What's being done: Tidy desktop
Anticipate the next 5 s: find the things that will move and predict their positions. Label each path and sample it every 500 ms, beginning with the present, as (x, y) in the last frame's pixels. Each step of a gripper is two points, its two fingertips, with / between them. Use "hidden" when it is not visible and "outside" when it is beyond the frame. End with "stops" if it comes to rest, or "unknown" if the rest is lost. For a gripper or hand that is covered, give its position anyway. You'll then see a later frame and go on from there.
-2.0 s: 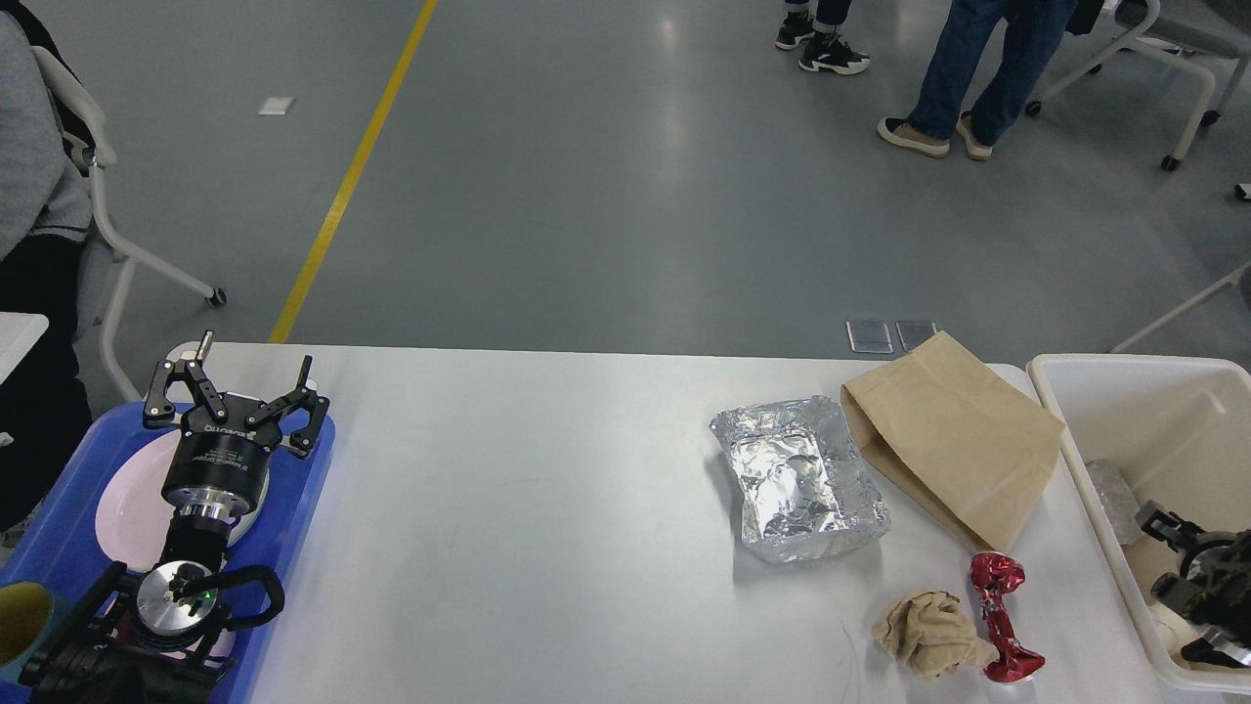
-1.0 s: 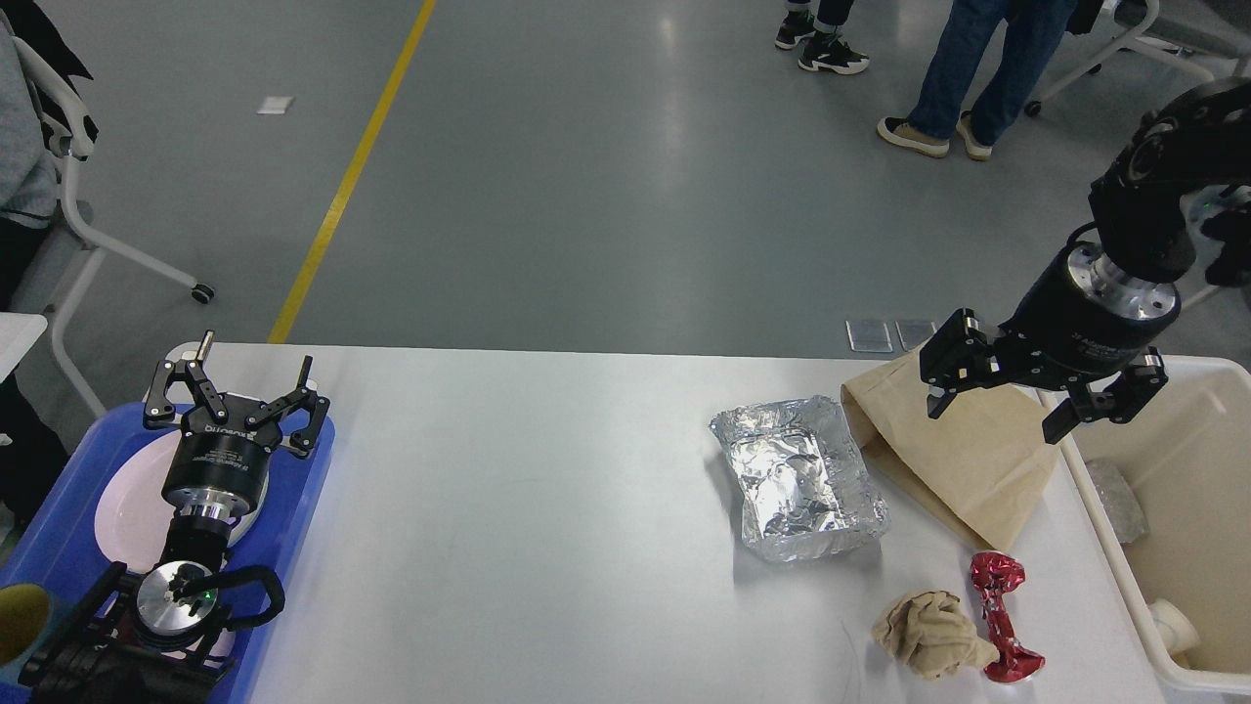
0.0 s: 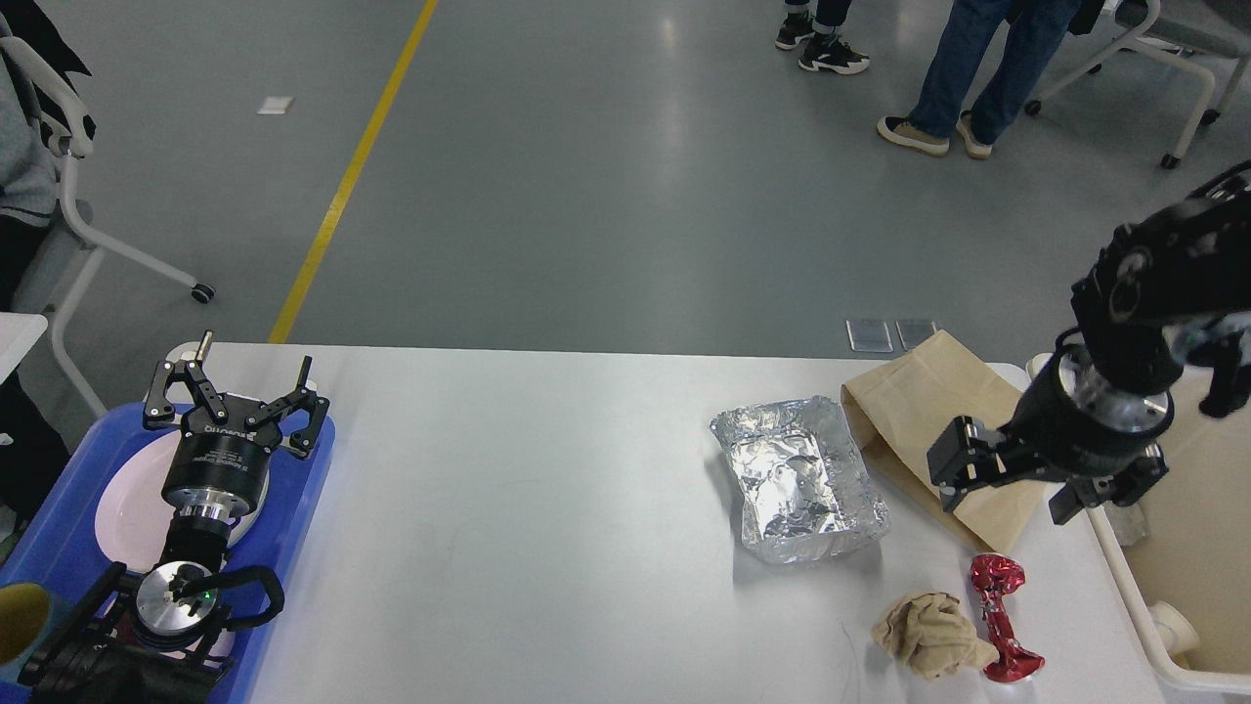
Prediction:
crushed red can: (1003, 616) (1003, 616) (1003, 616) (1004, 618) (999, 617) (1009, 613) (1037, 578) (1045, 481) (1092, 448) (1192, 439) (1216, 531)
robot's right gripper: (951, 511)/(1050, 520) (982, 571)/(1071, 584) (966, 584)/(1051, 599) (959, 604)/(1025, 617) (981, 614)/(990, 615) (989, 613)/(989, 613) (1028, 584)/(1028, 584) (1030, 473)/(1030, 473) (1069, 455)/(1069, 455) (1189, 427)/(1189, 427) (1239, 495)/(1239, 495)

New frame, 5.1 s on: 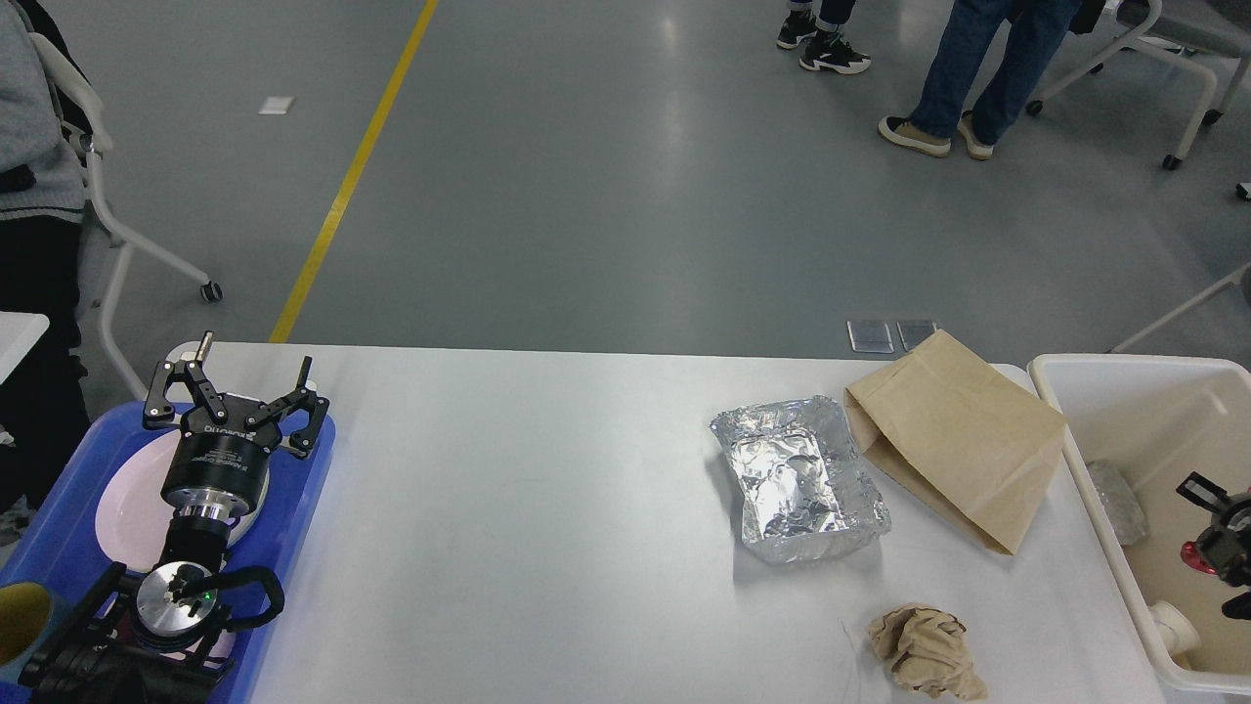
crushed red can: (1218, 550) (1231, 548) (1206, 557) (1168, 562) (1145, 565) (1145, 565) (1145, 565) (1145, 565) (1145, 565) (1145, 565) hidden
robot's right gripper: (1238, 511)/(1238, 511) (1224, 552)/(1224, 552) (1216, 520)/outside (1201, 503)/outside (1083, 417)/(1174, 455) (987, 431)/(1108, 445) (963, 465)/(1089, 484) (921, 528)/(1034, 549) (886, 606)/(979, 630) (888, 625)/(975, 654) (878, 668)/(934, 687)

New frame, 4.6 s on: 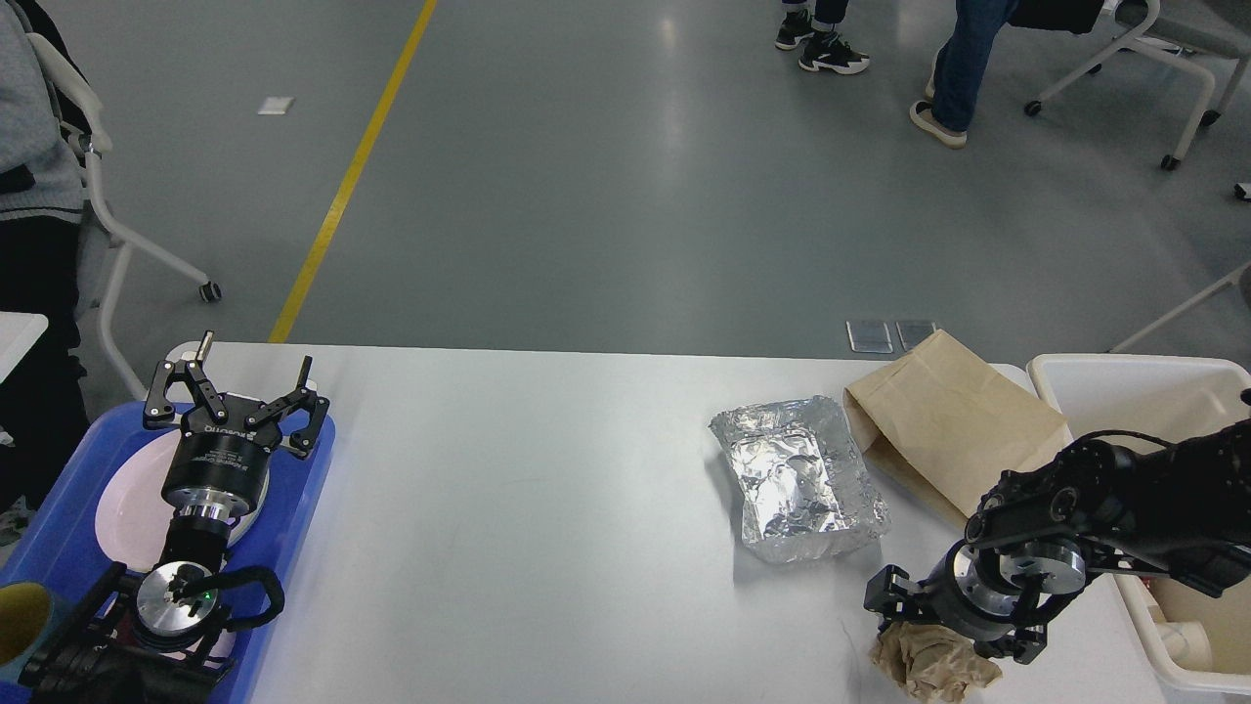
crumpled brown paper ball: (932, 657) (923, 674) (916, 688) (945, 605) (999, 479) (1063, 439) (1141, 476) hidden hidden hidden hidden
robot's right gripper: (882, 628)/(968, 657) (903, 682)/(903, 682) (907, 682)/(907, 682) (925, 601)/(925, 601) (973, 470)/(973, 470) (1033, 407)/(1033, 407) (1122, 462)/(1122, 462) (1242, 531)/(1242, 531) (1211, 564)/(1211, 564) (1182, 527)/outside (1186, 503)/outside

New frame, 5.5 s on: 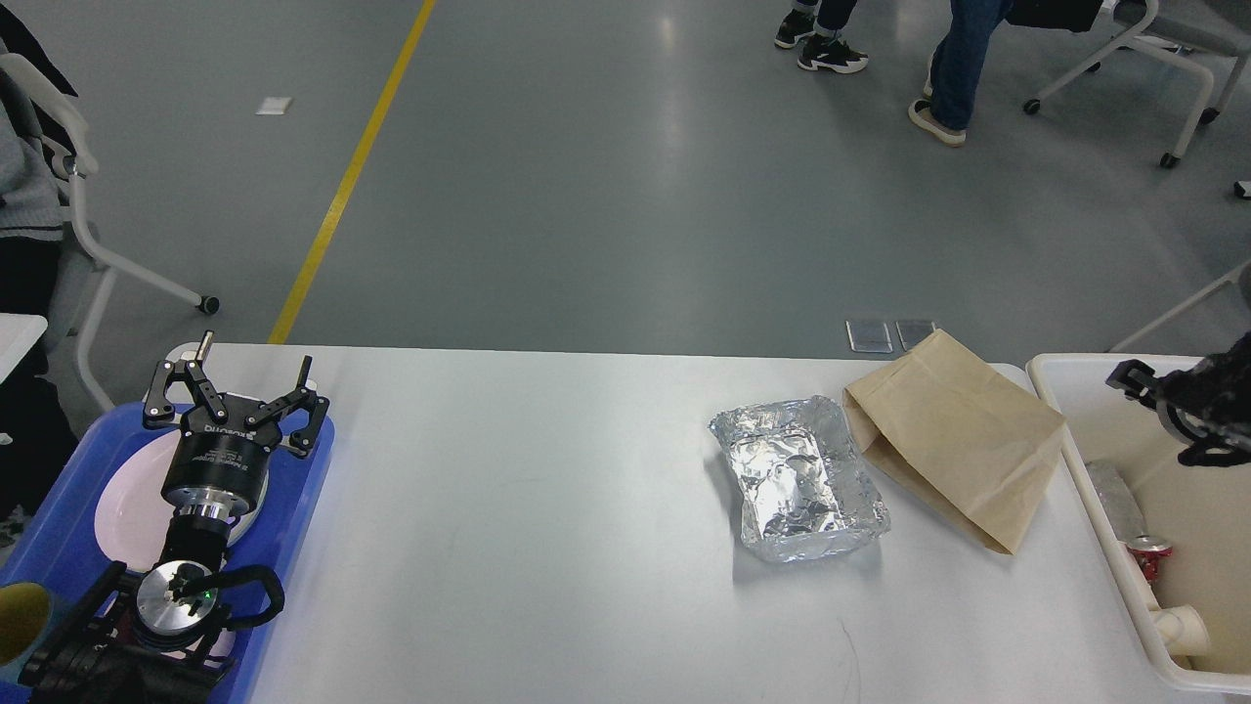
robot's right gripper: (1139, 394)/(1225, 440) (965, 282)/(1067, 300) (926, 400)/(1048, 402) (908, 384)/(1026, 390) (914, 363)/(1031, 372) (974, 333)/(1065, 353) (983, 409)/(1062, 435) (988, 440)/(1060, 478) (990, 462)/(1055, 507) (1008, 500)/(1008, 500) (1018, 501)/(1018, 501)

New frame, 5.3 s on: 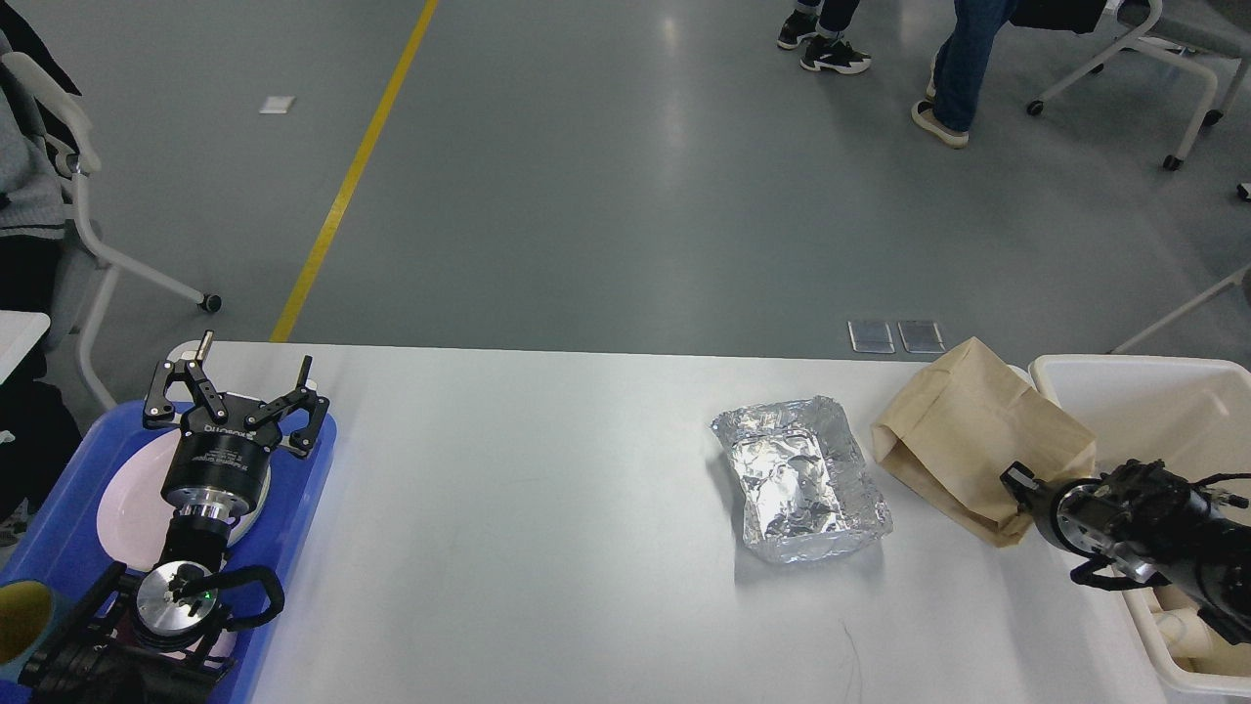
brown paper bag: (981, 440) (1041, 438) (1082, 435) (1151, 423) (1224, 456) (1202, 522) (1186, 563) (1183, 563) (1187, 583) stops
robot's right gripper: (1030, 506)/(1030, 506) (1127, 463)/(1127, 463) (1205, 429)/(1205, 429) (1239, 426)/(1239, 426) outside outside (1192, 615)/(1192, 615) (1178, 579)/(1249, 622) (1166, 573)/(1249, 622) (1155, 545)/(1240, 596) (1134, 419)/(1210, 469)

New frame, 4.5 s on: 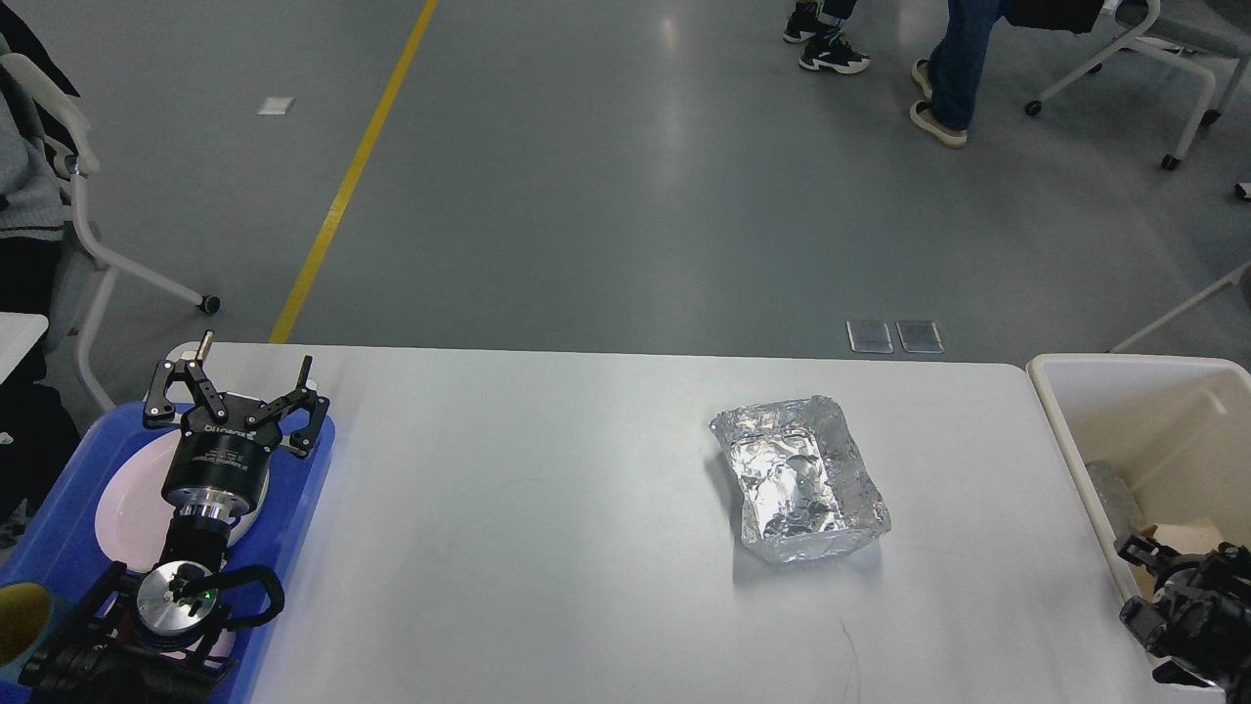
robot's right gripper: (1155, 544)/(1240, 595) (1130, 416)/(1207, 466) (946, 396)/(1040, 412) (928, 466)/(1049, 463) (877, 420)/(990, 431) (870, 422)/(972, 435) (837, 485)/(921, 503) (780, 489)/(840, 550) (798, 512)/(849, 577) (807, 536)/(830, 569) (822, 551)/(822, 551)

